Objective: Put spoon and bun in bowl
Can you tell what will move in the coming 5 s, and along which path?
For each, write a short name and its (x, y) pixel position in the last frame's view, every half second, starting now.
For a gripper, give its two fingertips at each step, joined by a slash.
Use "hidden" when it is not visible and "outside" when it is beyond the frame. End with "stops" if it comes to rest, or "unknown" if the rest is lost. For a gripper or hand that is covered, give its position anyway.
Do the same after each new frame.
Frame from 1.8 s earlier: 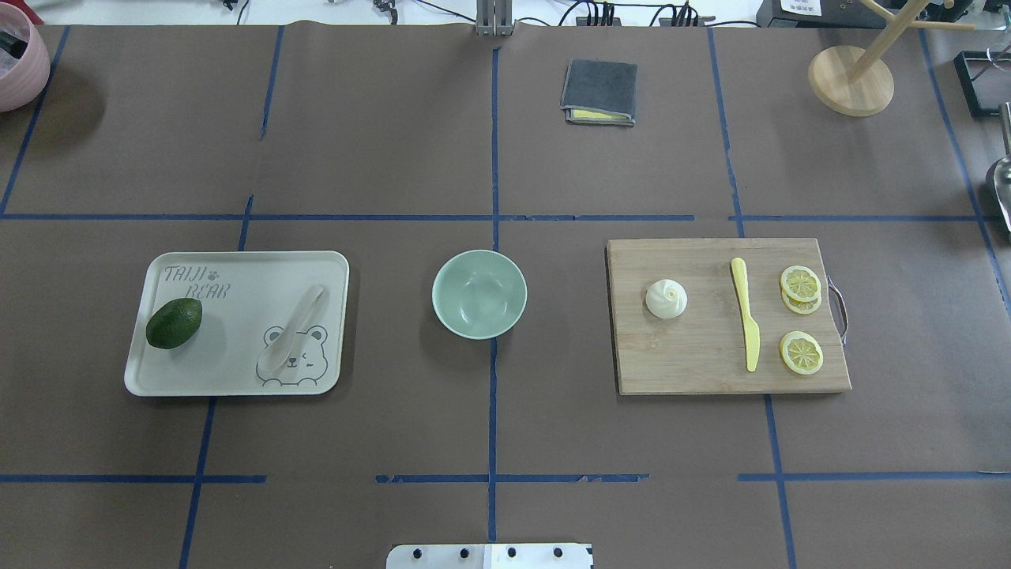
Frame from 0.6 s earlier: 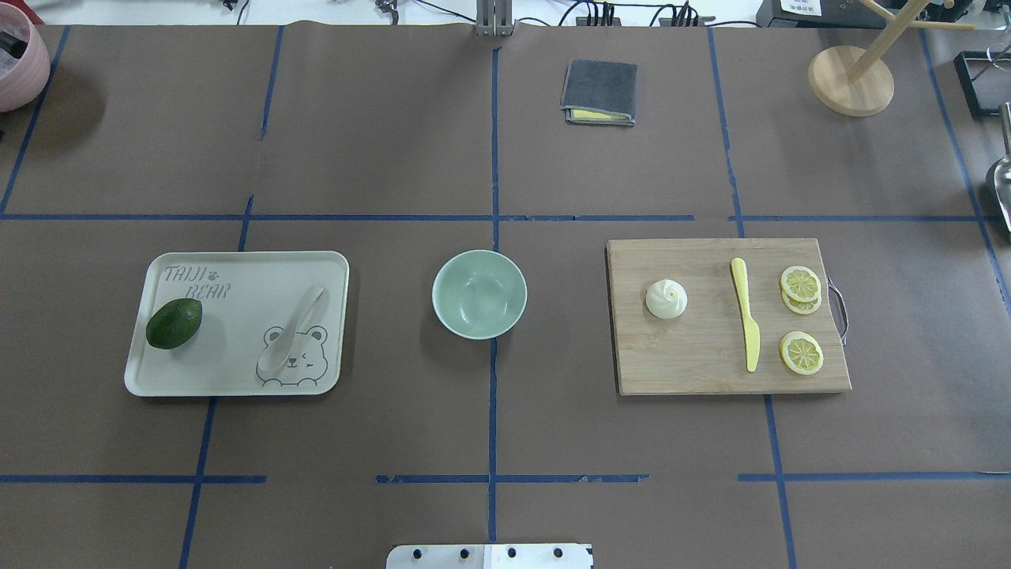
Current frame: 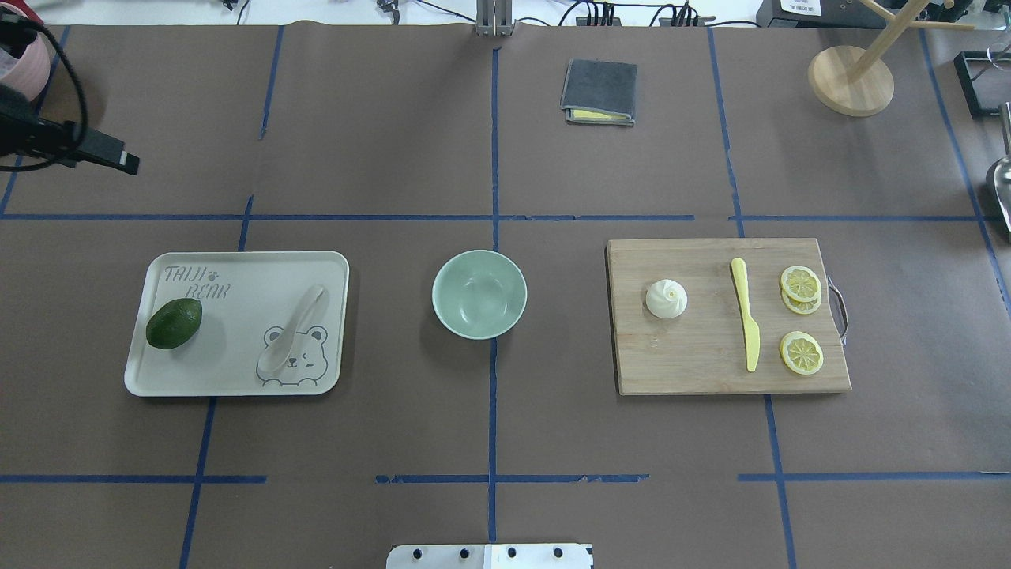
white soup spoon: (291, 333) (291, 333) (291, 333) (291, 333) (291, 333) (291, 333) (291, 333) (295, 336) (302, 338) (306, 337) (314, 308)
robot's left gripper: (126, 179)/(183, 184) (231, 246)/(288, 247) (270, 293)/(324, 295) (278, 302)/(328, 303) (279, 304)/(324, 306) (285, 306)/(321, 307) (286, 306)/(320, 307) (288, 311)/(323, 313) (295, 317)/(324, 319) (309, 317)/(313, 318) (310, 298)/(314, 298)
robot's right gripper: outside outside (961, 166)/outside (911, 170)/(977, 180) (888, 173)/(954, 182) (872, 169)/(938, 179) (837, 177)/(904, 185) (811, 194)/(879, 200) (782, 203)/(849, 209) (770, 209)/(837, 215) (722, 228)/(789, 233)

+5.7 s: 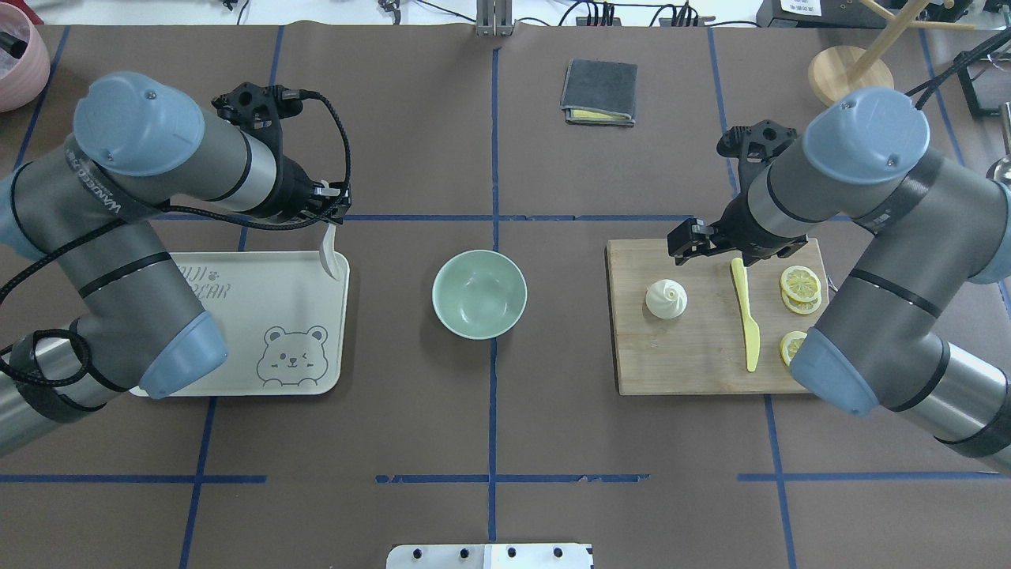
white soup spoon: (329, 248) (367, 234) (383, 233) (387, 237) (419, 241) (452, 245) (477, 270) (481, 284) stops
white steamed bun: (667, 299) (667, 299) (666, 299) (664, 300) (667, 288) (670, 275) (670, 262) (658, 253) (602, 247) (554, 255) (512, 269)
robot's left gripper: (333, 219)/(337, 218) (365, 202)/(369, 201) (380, 201)/(384, 200) (385, 205)/(389, 204) (430, 213)/(433, 211) (461, 218)/(465, 216) (462, 238)/(474, 232) (440, 250)/(490, 226) (381, 215)/(437, 201) (286, 146)/(350, 148) (190, 99)/(257, 112)
robot's right gripper: (680, 258)/(742, 259) (652, 294)/(711, 290) (642, 305)/(700, 299) (643, 301)/(683, 297) (659, 286)/(670, 285) (664, 266)/(673, 265) (665, 257)/(673, 256) (654, 250)/(661, 250) (610, 235)/(617, 235) (505, 243)/(513, 243) (471, 261)/(479, 261)

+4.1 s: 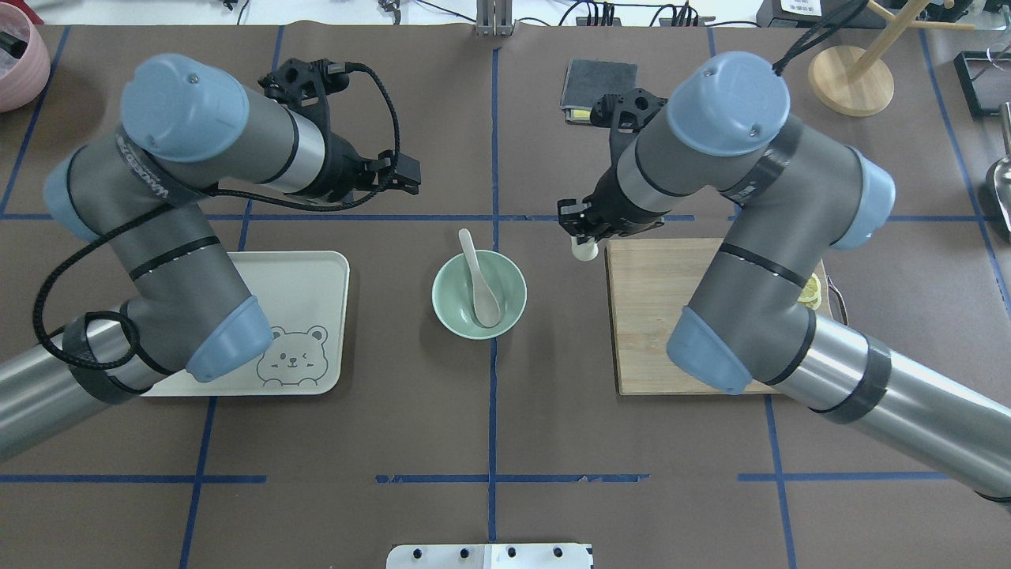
white steamed bun: (584, 245) (543, 259) (501, 272) (473, 283) (490, 285) (501, 302) stops
robot's left gripper: (357, 198)/(416, 187) (257, 131)/(323, 137) (166, 86)/(234, 102) (122, 66)/(191, 87) (108, 67)/(177, 90) (96, 68)/(164, 93) (31, 66)/(100, 96) outside outside outside outside
robot's right gripper: (585, 237)/(592, 237) (487, 247)/(495, 247) (468, 267)/(476, 268) (456, 274)/(481, 276) (438, 269)/(500, 273) (437, 268)/(499, 273) (444, 257)/(507, 262) (559, 234)/(626, 231) (735, 201)/(799, 193) (922, 210)/(981, 199) outside

